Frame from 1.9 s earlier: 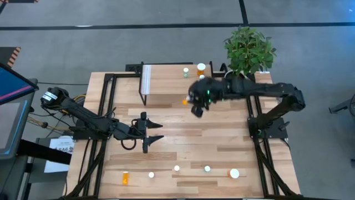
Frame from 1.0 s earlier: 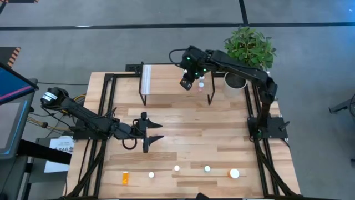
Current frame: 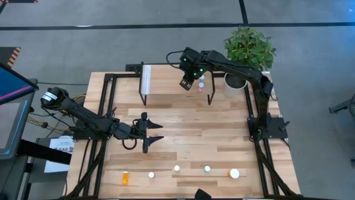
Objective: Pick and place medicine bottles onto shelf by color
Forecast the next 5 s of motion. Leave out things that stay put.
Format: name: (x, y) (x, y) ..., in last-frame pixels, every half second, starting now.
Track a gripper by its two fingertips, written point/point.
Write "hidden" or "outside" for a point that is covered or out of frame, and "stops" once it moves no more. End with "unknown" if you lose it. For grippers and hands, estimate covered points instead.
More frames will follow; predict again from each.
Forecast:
robot's left gripper: (163, 127)/(164, 137) (163, 127)/(164, 137) (163, 127)/(164, 137) (163, 127)/(164, 137) (163, 127)/(164, 136) (163, 132)/(163, 141) (163, 131)/(163, 140) (163, 131)/(163, 140) (163, 131)/(163, 140) (154, 136)/(155, 144) (140, 138)/(143, 145)
robot's right gripper: (185, 81)/(187, 78) (185, 81)/(187, 78) (184, 82)/(188, 77) (190, 82)/(194, 77) (196, 114)/(198, 106) (206, 162)/(205, 152) (211, 181)/(211, 171) (209, 173)/(209, 164) stops

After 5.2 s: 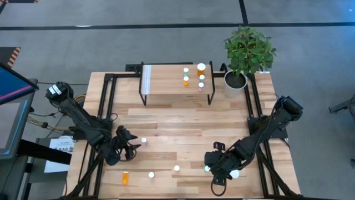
pink medicine bottle: (145, 142) (145, 141) (144, 141) (144, 141) hidden (151, 149) (151, 149) (153, 149) (153, 148) (153, 149) (156, 147)
robot's left gripper: (138, 138)/(141, 145) (141, 138)/(145, 146) (144, 136)/(149, 144) (145, 138)/(148, 143) (156, 142)/(157, 147) (149, 138)/(151, 143) (144, 144)/(146, 152) (150, 144)/(153, 153) (152, 144)/(154, 151) (155, 146)/(157, 153) (155, 148)/(156, 152)
robot's right gripper: (210, 171)/(211, 163) (209, 171)/(209, 164) (209, 171)/(209, 164) (208, 170)/(208, 163) (192, 160)/(192, 152) (192, 159)/(192, 151) (185, 156)/(184, 148) stops

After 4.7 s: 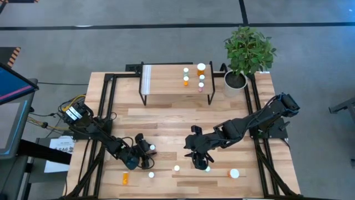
pink medicine bottle: (153, 149) (157, 147) (161, 144) (165, 143) (167, 142) (168, 141) (169, 141) stops
robot's left gripper: (155, 147)/(157, 153) (156, 149)/(157, 152) (163, 145)/(164, 148) (170, 143)/(170, 147) (170, 142)/(171, 146) (172, 141)/(172, 145) (172, 141)/(172, 145) stops
robot's right gripper: (185, 156)/(185, 148) (185, 156)/(185, 148) (182, 155)/(182, 147) (179, 153)/(178, 142) (175, 147)/(175, 136) (174, 146)/(174, 135) (173, 147)/(173, 137) (172, 147)/(172, 137) (171, 147)/(171, 137) (171, 144)/(171, 138) (171, 143)/(171, 138)

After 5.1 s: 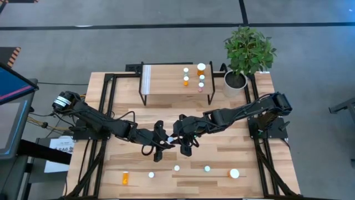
pink medicine bottle: (171, 141) (172, 141) (174, 141) (179, 128) (183, 113) (185, 93) (186, 89) stops
robot's left gripper: (175, 142)/(175, 146) (171, 137)/(172, 146) (154, 136)/(155, 145) (151, 138)/(152, 147) (151, 141)/(151, 151) (153, 138)/(154, 147) stops
robot's right gripper: (171, 143)/(171, 138) (173, 143)/(173, 138) (174, 143)/(174, 138) (175, 136)/(175, 131) (185, 115)/(185, 111) (185, 90)/(187, 87) (185, 87)/(187, 84) (185, 87)/(187, 84) (184, 88)/(188, 83) (185, 88)/(188, 83) (192, 89)/(195, 83)

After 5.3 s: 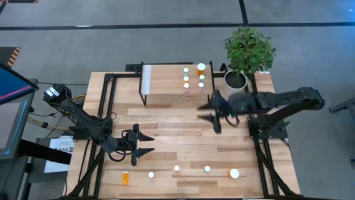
robot's left gripper: (155, 140)/(155, 149) (160, 151)/(160, 159) (160, 158)/(160, 167) (146, 167)/(147, 176) (151, 168)/(152, 177) (152, 168)/(153, 181) (152, 166)/(153, 180) (152, 166)/(153, 179) (152, 169)/(152, 178) stops
robot's right gripper: (197, 116)/(197, 108) (204, 149)/(203, 141) (211, 139)/(210, 133) (208, 141)/(208, 135) stops

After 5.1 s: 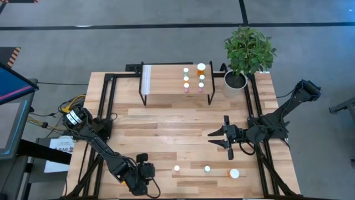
pink medicine bottle: hidden hidden (160, 138) (163, 108) (165, 78) hidden hidden hidden (169, 71) stops
robot's left gripper: (153, 172)/(153, 178) (154, 170)/(154, 174) (156, 136)/(157, 140) (159, 95)/(161, 98) (163, 72)/(165, 76) (169, 66)/(170, 69) (169, 68)/(170, 71) (167, 69)/(170, 73) (162, 66)/(166, 72) (160, 79)/(163, 88) (169, 141)/(168, 152)

